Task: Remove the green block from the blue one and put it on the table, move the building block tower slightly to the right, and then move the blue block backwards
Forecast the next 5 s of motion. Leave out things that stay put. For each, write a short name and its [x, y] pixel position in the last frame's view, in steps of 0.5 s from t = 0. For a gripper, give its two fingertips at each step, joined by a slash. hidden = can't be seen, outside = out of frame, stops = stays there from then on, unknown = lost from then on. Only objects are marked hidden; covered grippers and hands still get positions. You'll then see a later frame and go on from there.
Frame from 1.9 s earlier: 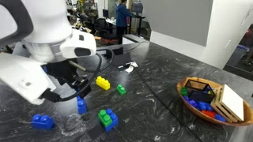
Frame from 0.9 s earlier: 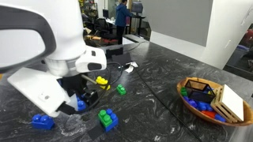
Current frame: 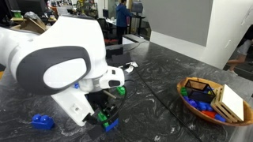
green two-stud block: [105, 118] [104, 119] [104, 119] [104, 118] [104, 118] [104, 117] [104, 110] [103, 100] [108, 116] [115, 137] hidden
gripper: [111, 122]/[96, 111] [111, 126]/[97, 114] [111, 127]/[97, 115] [109, 124]/[97, 112] [109, 123]/[100, 114] [109, 123]/[100, 114] [109, 117]/[100, 108] [110, 106]/[100, 98] [114, 120]/[106, 107] outside/[113, 133] outside/[103, 140]

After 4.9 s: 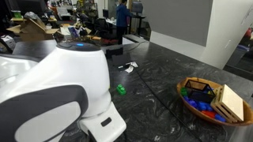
blue and yellow block tower: hidden hidden hidden hidden hidden [81, 99] [81, 98] [83, 98] [85, 97] [86, 95] [85, 91]
gripper: outside/[104, 140] outside outside/[100, 135] outside/[91, 120] [87, 128]/[81, 106] [88, 103]/[74, 91] [89, 92]/[70, 87] [92, 99]/[73, 99] [92, 97]/[78, 98] [92, 98]/[85, 98] [93, 93]/[86, 93]

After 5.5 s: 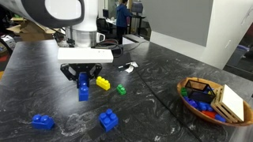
blue and yellow block tower: [83, 86] [63, 95] [63, 112] [63, 131] [65, 134] [65, 133] [64, 130] stops
gripper: [88, 86]/[80, 87] [72, 92]/[60, 93] [62, 116]/[51, 117] [71, 134]/[60, 137] [71, 135]/[59, 138] [75, 134]/[61, 138] [81, 131]/[53, 137] [81, 125]/[50, 131] [81, 98]/[51, 102] [67, 80]/[40, 87] [63, 87]/[36, 94]

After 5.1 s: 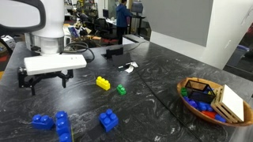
blue two-stud block: [43, 122] [43, 122] [43, 122] [43, 122] [46, 118] [53, 110] [61, 101] [68, 100] [74, 102] [76, 105] [78, 110]
gripper: [63, 87]/[36, 94] [46, 94]/[17, 103] [44, 108]/[15, 120] [54, 111]/[30, 123] [54, 115]/[33, 126] [53, 118]/[44, 123] [64, 103]/[56, 106] [77, 101]/[68, 103] [81, 103]/[74, 103] [80, 108]/[74, 107] [82, 109]/[71, 107]

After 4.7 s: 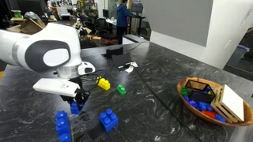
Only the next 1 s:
blue two-stud block: [76, 106] [78, 111] [78, 111]
gripper: [80, 109]/[73, 108] [83, 109]/[69, 106] [84, 101]/[65, 100]

